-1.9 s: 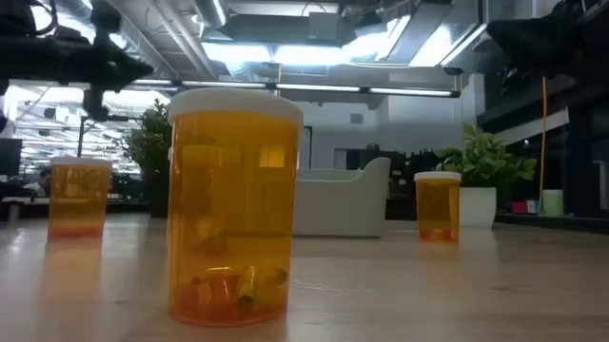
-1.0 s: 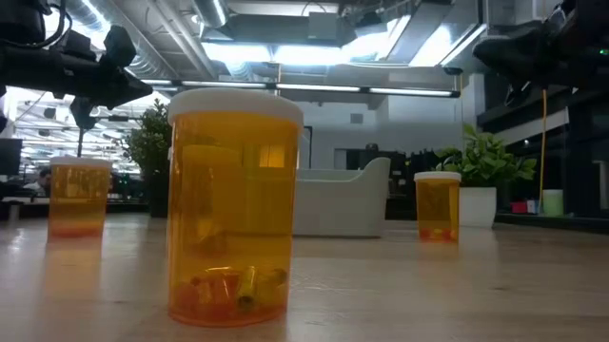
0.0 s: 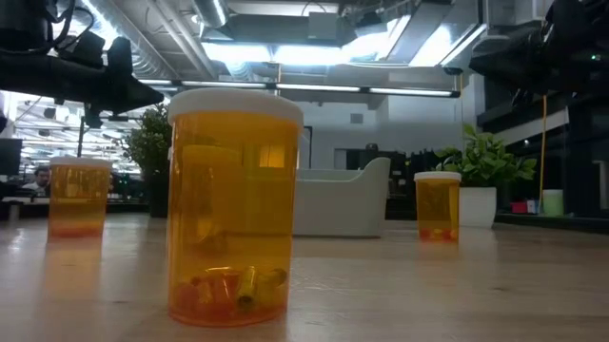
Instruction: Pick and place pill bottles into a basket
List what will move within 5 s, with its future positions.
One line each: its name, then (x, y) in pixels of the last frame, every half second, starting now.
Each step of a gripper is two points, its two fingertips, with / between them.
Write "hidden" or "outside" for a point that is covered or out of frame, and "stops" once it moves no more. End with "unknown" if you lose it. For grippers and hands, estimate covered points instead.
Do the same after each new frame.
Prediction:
robot's left gripper: (165, 102)/(165, 102) (161, 104)/(161, 104) (163, 84)/(163, 84) (164, 42)/(164, 42) outside (303, 72)/(303, 66) (274, 142)/(281, 125) (268, 181)/(277, 170) (272, 189)/(280, 180) (282, 194)/(292, 185) (277, 199)/(287, 191)
robot's right gripper: (471, 63)/(471, 63) (471, 63)/(471, 63) (471, 63)/(471, 63) (472, 49)/(472, 50) (427, 45)/(427, 45) (422, 39)/(422, 39) (439, 33)/(439, 33) (440, 40)/(440, 40) stops

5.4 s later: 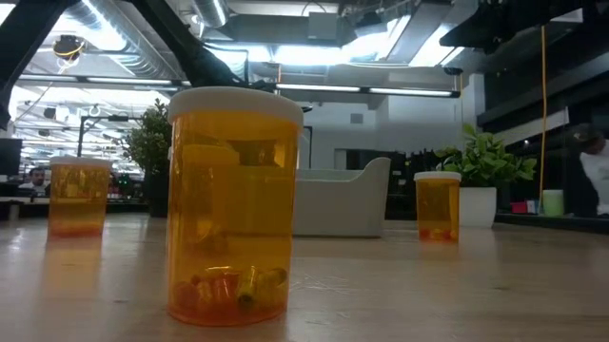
amber pill bottle with white cap: hidden hidden hidden hidden (310, 68) (295, 52) (279, 58) (278, 100) hidden hidden hidden
robot's left gripper: (277, 199)/(285, 192) (282, 204)/(290, 195) (283, 202)/(290, 195) (288, 197)/(293, 191) (312, 115)/(314, 103) (303, 50)/(298, 30) (285, 58)/(277, 38) (283, 96)/(282, 83) (286, 151)/(283, 141) (288, 175)/(286, 167) (285, 178)/(287, 168)

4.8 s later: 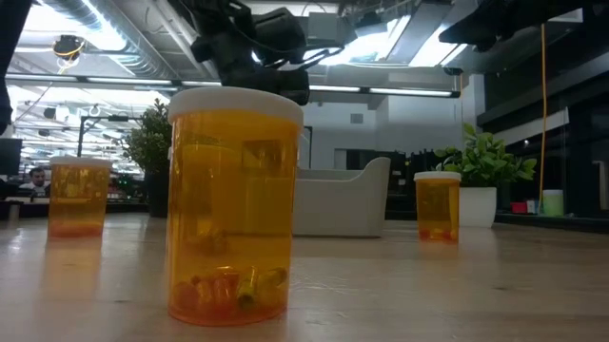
robot's left gripper: (285, 177)/(287, 168) (298, 157)/(301, 144) (356, 60)/(357, 31) outside (229, 14)/outside (166, 61)/(142, 34) (127, 99)/(99, 73) (93, 142)/(66, 123) (93, 176)/(63, 162) (95, 192)/(70, 184) (90, 193)/(66, 184)

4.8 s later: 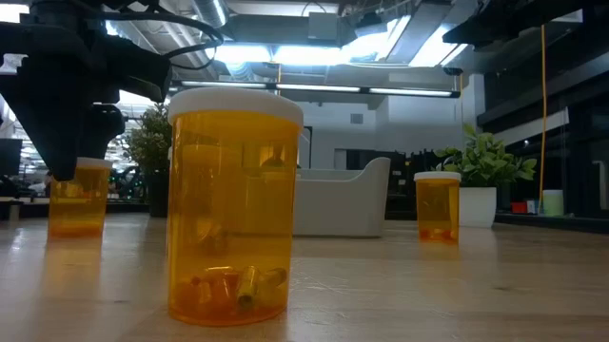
amber pill bottle with white cap: (79, 198) (79, 198) (75, 199) (132, 168) (231, 86) (285, 70) (335, 116) (336, 150) (336, 183) (337, 203) (337, 203)
white plastic basket: (307, 199) (307, 199) (307, 199) (307, 199) (320, 199) stops
robot's left gripper: (91, 193)/(66, 184) (97, 191)/(77, 180) (92, 190)/(77, 181) (126, 181)/(119, 169) (238, 91)/(239, 72) (289, 71)/(293, 52) (338, 113)/(342, 101) (347, 154)/(350, 145) (342, 187)/(346, 182) (358, 165)/(366, 154) (382, 56)/(394, 28)
robot's right gripper: (444, 38)/(444, 38) (444, 38)/(444, 38) (444, 38)/(444, 38) (444, 38)/(444, 38) (445, 43)/(445, 43) (447, 48)/(447, 48) (448, 50)/(448, 50) (454, 58)/(454, 58) (454, 58)/(454, 58) (454, 58)/(454, 58) (457, 53)/(457, 53)

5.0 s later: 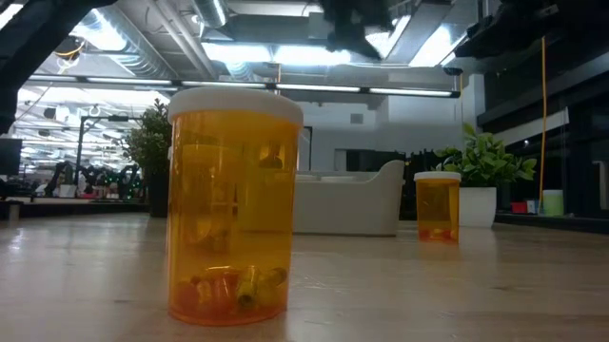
robot's left gripper: (382, 56)/(394, 28) outside outside outside outside outside outside outside outside stops
robot's right gripper: (457, 53)/(457, 53) (457, 60)/(438, 69) (416, 91)/(393, 106) (434, 119)/(415, 134) (432, 150)/(418, 161) (440, 172)/(423, 180) (437, 189)/(421, 195) (429, 190)/(414, 195) (432, 191)/(417, 196) (437, 199)/(424, 203) (433, 197)/(421, 203)

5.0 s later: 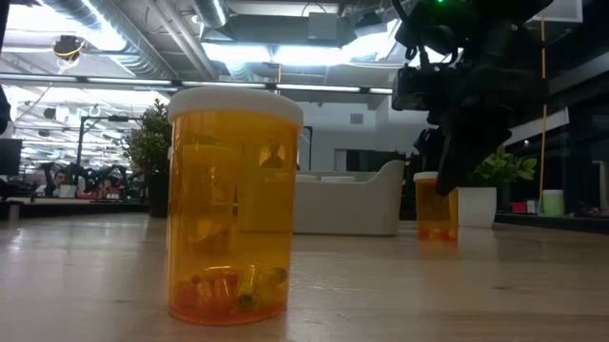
amber pill bottle with white cap: (437, 206) (437, 206) (415, 149) (394, 91) (367, 112) (364, 165) (363, 186) (363, 193) stops
robot's right gripper: (433, 197)/(421, 203) (431, 198)/(421, 202) (438, 183)/(429, 189) (390, 79)/(381, 93) (359, 97)/(353, 106) (363, 163)/(355, 168) (363, 180)/(355, 183) (350, 180)/(344, 183) (364, 196)/(358, 198) (361, 183)/(354, 189) (367, 174)/(358, 185)

